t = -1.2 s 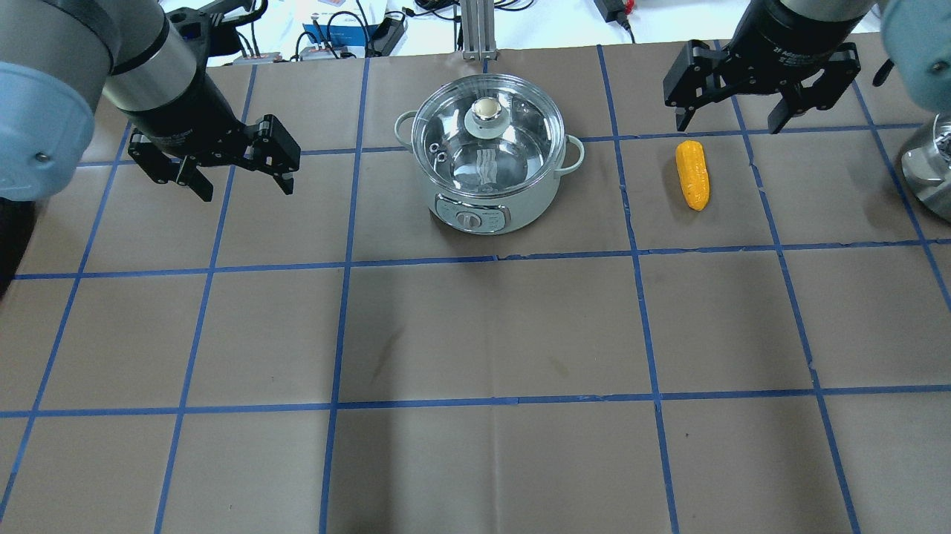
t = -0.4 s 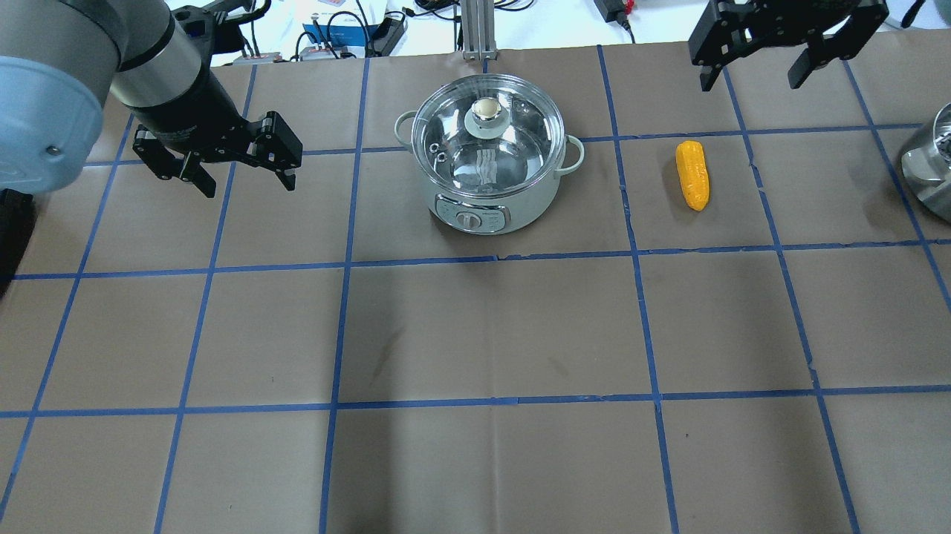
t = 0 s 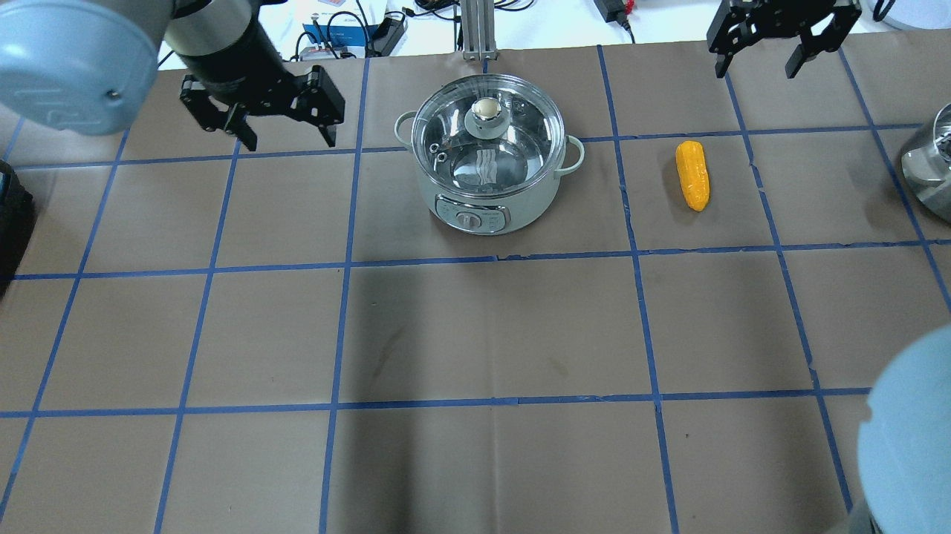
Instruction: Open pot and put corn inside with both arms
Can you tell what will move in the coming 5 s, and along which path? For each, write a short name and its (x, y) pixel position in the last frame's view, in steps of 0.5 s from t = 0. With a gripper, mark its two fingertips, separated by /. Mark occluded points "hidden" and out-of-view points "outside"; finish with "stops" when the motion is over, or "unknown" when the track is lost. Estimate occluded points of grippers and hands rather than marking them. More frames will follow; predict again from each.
glass pot lid: (487, 133) (487, 133) (487, 133) (487, 133) (487, 133) (485, 125) (388, 98) (306, 118) (281, 161) (288, 179) (291, 187)
yellow corn cob: (692, 174) (692, 174) (692, 174) (713, 146) (725, 135) (708, 133) (575, 135) (497, 147) (486, 160) stops
robot's left gripper: (261, 146)/(333, 141) (419, 87)/(481, 80) (464, 99)/(520, 91) (463, 110)/(518, 102) (463, 120)/(512, 113) (470, 112)/(500, 108) (380, 66)/(413, 63) (265, 107)/(294, 103) (261, 152)/(288, 148) (267, 168)/(295, 164) (241, 151)/(293, 143)
robot's right gripper: (721, 74)/(785, 75) (688, 140)/(735, 141) (672, 168)/(711, 170) (690, 148)/(711, 149) (727, 112)/(753, 114) (686, 123)/(712, 124) (563, 120)/(587, 122) (475, 141)/(496, 142) (472, 153)/(506, 152) (501, 112)/(564, 112) (604, 156)/(680, 157)

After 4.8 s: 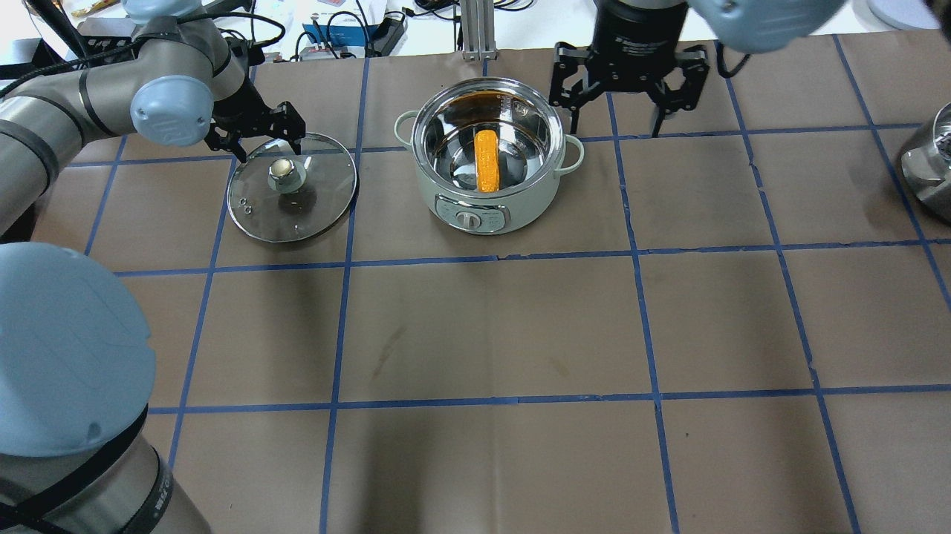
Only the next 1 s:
robot's left gripper: (250, 160)/(297, 153) (230, 141)/(289, 134) (228, 150)/(299, 146)
robot's right gripper: (576, 131)/(650, 134) (628, 181)/(706, 174) (635, 164)/(715, 155)

